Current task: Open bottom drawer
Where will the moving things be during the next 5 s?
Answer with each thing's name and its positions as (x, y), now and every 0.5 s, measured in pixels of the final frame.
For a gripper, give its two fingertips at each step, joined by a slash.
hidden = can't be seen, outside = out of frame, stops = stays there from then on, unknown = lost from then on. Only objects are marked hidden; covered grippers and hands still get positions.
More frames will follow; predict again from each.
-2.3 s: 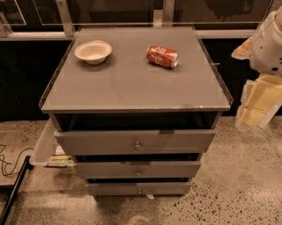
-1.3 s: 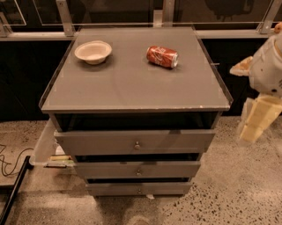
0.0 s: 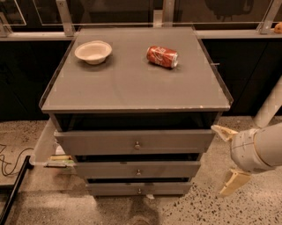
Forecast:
robot gripper with yellow fingers: (212, 127)/(221, 195) (204, 139)/(212, 202) (195, 150)/(202, 209) (188, 160)/(194, 214) (184, 167)/(189, 218) (181, 169)/(186, 218) (177, 175)/(181, 222) (174, 181)/(176, 223) (172, 184)/(173, 223) (171, 184)/(171, 223) (171, 181)/(170, 219)

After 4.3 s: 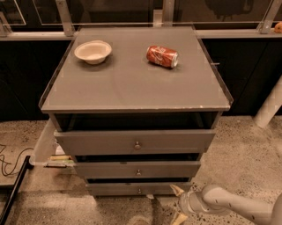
robot gripper with yellow fingers: (171, 185)/(171, 223) (171, 182)/(170, 220) (172, 180)/(169, 216) (172, 178)/(168, 212) (171, 178)/(167, 210) (171, 178)/(166, 209) (171, 179)/(165, 207) (171, 179)/(166, 207) (171, 179)/(165, 201) (169, 179)/(164, 195) (166, 182)/(163, 194)

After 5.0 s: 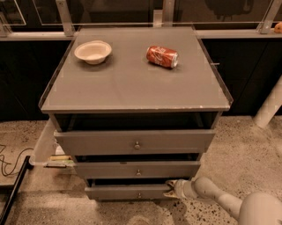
gray drawer with small knob: (139, 190) (139, 192) (139, 192) (139, 192) (139, 193) (139, 193) (138, 193) (139, 194) stops
robot gripper with yellow fingers: (166, 182)/(163, 194) (166, 186)/(164, 198) (167, 187)/(165, 200) (167, 186)/(165, 199) (168, 185)/(165, 200) (170, 183)/(166, 202) (171, 181)/(167, 204) (171, 188)/(169, 203) (171, 192)/(169, 206) stops

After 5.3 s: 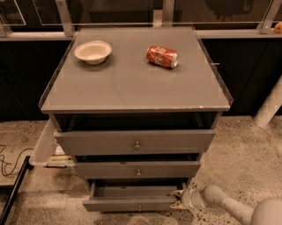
gray drawer with small knob: (139, 196) (139, 196) (139, 196) (138, 199) (139, 200) (139, 201) (139, 203) (139, 203) (139, 203) (139, 204) (139, 205)
robot gripper with yellow fingers: (171, 194)/(170, 207) (172, 193)/(170, 207) (172, 192)/(171, 207) (174, 199)/(172, 213) (175, 203)/(174, 216) (176, 204)/(174, 218) (175, 205)/(174, 219) (176, 204)/(174, 220) (176, 202)/(174, 222) (176, 208)/(175, 223) (176, 211)/(176, 223)

